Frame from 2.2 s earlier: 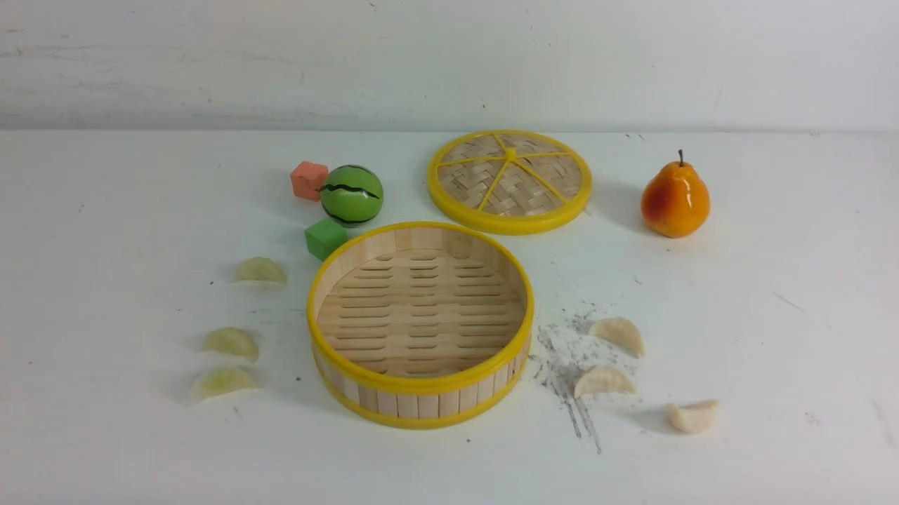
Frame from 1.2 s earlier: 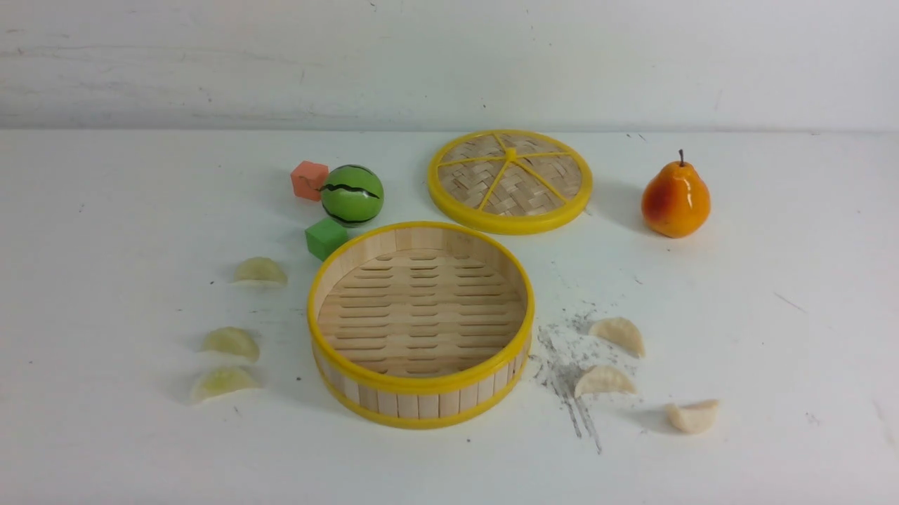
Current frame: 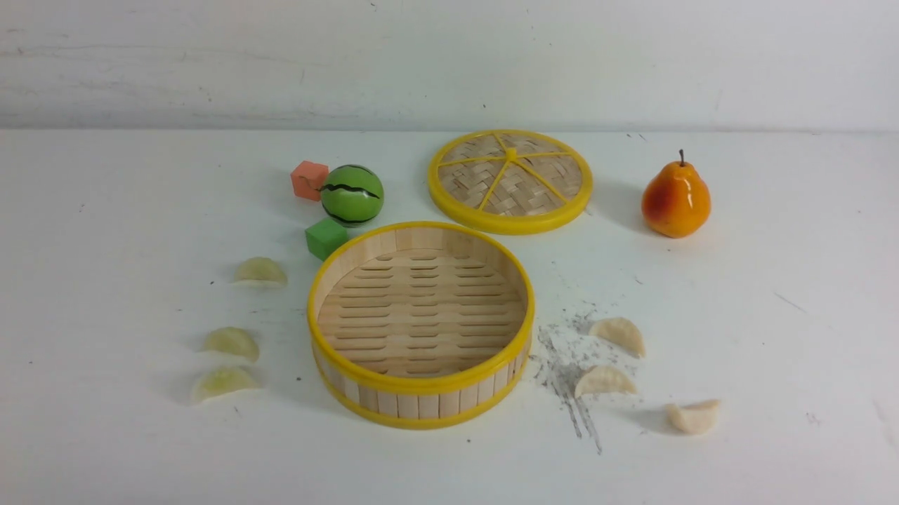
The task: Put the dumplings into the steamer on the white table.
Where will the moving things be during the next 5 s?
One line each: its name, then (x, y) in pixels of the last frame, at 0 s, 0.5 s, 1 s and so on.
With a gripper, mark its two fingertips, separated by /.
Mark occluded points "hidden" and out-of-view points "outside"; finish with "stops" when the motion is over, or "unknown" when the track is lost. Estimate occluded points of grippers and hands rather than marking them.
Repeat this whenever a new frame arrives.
pale green dumpling: (225, 383) (225, 383) (225, 383) (225, 383) (225, 383) (225, 383) (223, 382) (268, 317) (333, 260) (374, 283) (375, 295)
robot's left gripper: outside outside outside (230, 429)/(230, 429) (240, 368)/(241, 368) (197, 342)/(238, 354) (216, 363)/(250, 386) (221, 400)/(241, 408) (341, 233)/(363, 232) (363, 298)/(384, 300) (331, 243)/(372, 244)
robot's right gripper: outside outside outside (842, 429)/(843, 429) outside outside outside outside (705, 494)/(711, 489) (703, 490)/(710, 482) (699, 481)/(708, 473)

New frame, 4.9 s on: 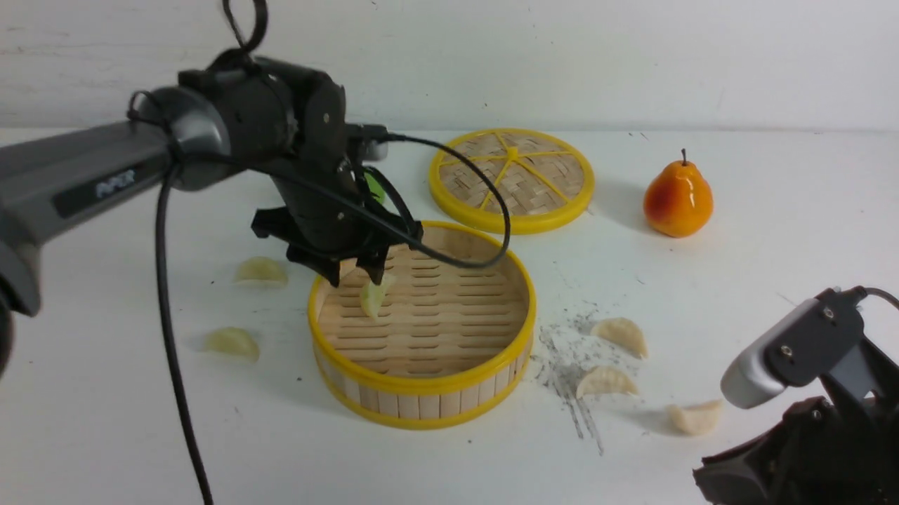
pale green dumpling: (232, 342) (232, 342) (232, 342) (272, 329) (372, 295) (413, 285) (415, 290) (416, 295) stops
robot's left gripper: (339, 269)/(379, 273) (223, 265)/(265, 260) (198, 309)/(233, 289) (218, 346)/(247, 331) (340, 240)/(365, 239) (405, 291)/(432, 293) (332, 193)/(377, 195) (225, 274)/(264, 257) (239, 280)/(269, 262) (242, 278)/(260, 275) (240, 287)/(261, 285)
robot's right gripper: (702, 484)/(710, 476) (686, 491)/(696, 484) (680, 501)/(693, 492) (677, 502)/(691, 493) (675, 489)/(690, 480) (679, 493)/(696, 482) (679, 497)/(697, 485) (677, 492)/(697, 478) stops

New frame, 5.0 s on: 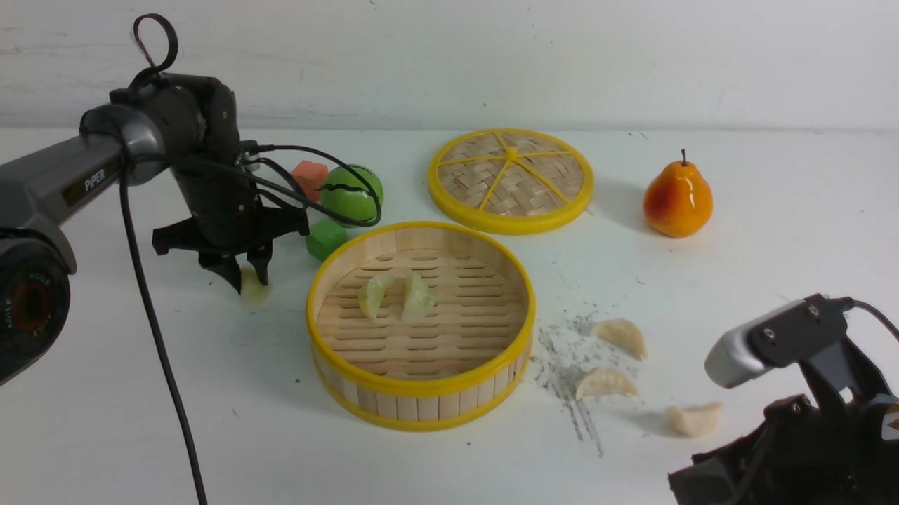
pale green dumpling: (253, 285) (253, 245) (326, 263) (400, 280) (473, 297) (473, 297) (473, 297) hidden hidden hidden (473, 297)
white dumpling: (620, 335) (620, 335) (620, 335) (620, 335) (620, 335) (620, 335) (621, 337) (568, 340) (478, 344) (387, 349) (364, 346)
robot's left gripper: (240, 287)/(261, 285) (247, 239)/(267, 237) (424, 205)/(443, 201) (466, 291)/(487, 294) (432, 202)/(467, 205) (221, 92)/(242, 95) outside outside (26, 497)/(26, 497) outside outside
robot's right gripper: (675, 489)/(698, 473) (675, 491)/(699, 476) (673, 489)/(696, 474) outside/(696, 502) outside (665, 374)/(687, 358) (605, 322)/(636, 301) (616, 350)/(632, 342) (398, 300)/(418, 295) (353, 347)/(387, 339) (513, 291)/(545, 260)

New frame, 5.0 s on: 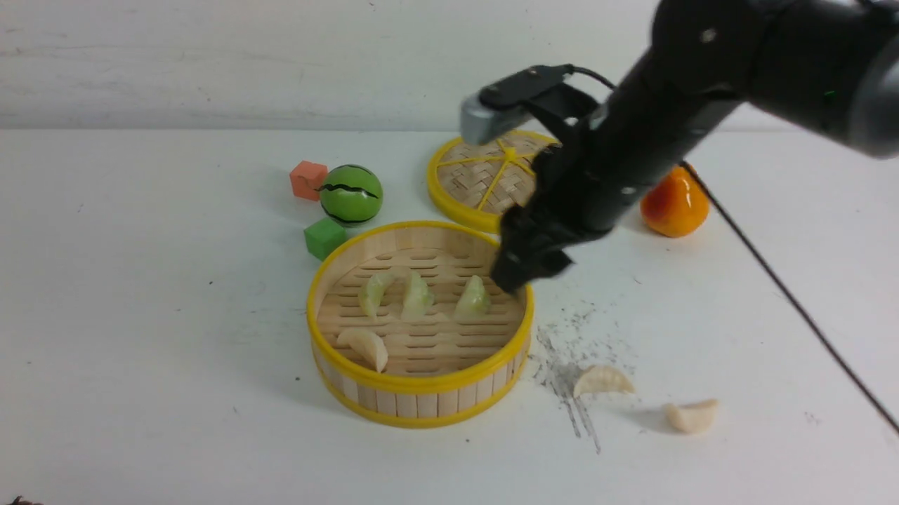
white dumpling: (605, 382) (608, 382) (611, 389) (633, 399) (517, 330) (437, 345) (430, 345) stops
white dumpling: (692, 417) (692, 417) (692, 417) (692, 417) (692, 417) (692, 417) (692, 417) (693, 416) (693, 410) (636, 361) (504, 287)
robot's left gripper: outside outside outside outside (44, 498)/(47, 499) outside outside outside outside (38, 503)/outside (31, 491)/(45, 495)
robot's right gripper: (494, 281)/(530, 253) (574, 383)/(583, 353) (591, 393)/(597, 370) (603, 399)/(616, 387) (535, 264)/(553, 255) (416, 340)/(441, 328) (519, 282)/(554, 251) (711, 406)/(742, 380) (668, 434)/(684, 402) (666, 389)/(679, 376) (443, 277)/(460, 267)

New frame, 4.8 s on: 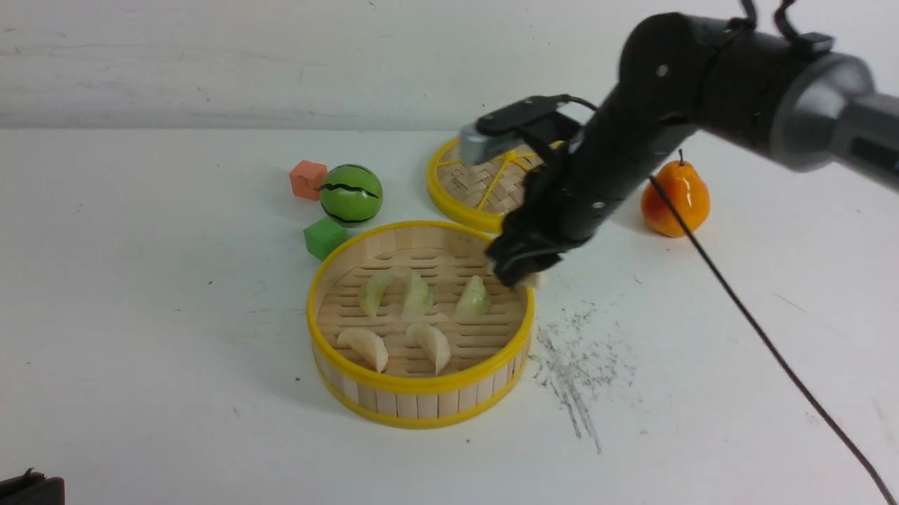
white dumpling: (521, 272) (471, 315) (461, 324) stops
robot's left gripper: (33, 493)/(47, 497) (30, 492)/(45, 496) (29, 488)/(46, 493) outside outside outside outside outside outside outside outside
robot's right gripper: (510, 278)/(526, 267) (441, 310)/(469, 294) (459, 222)/(487, 207) (717, 68)/(718, 67) (806, 322)/(807, 321) (788, 428)/(790, 426) (793, 468)/(795, 466) outside outside stops

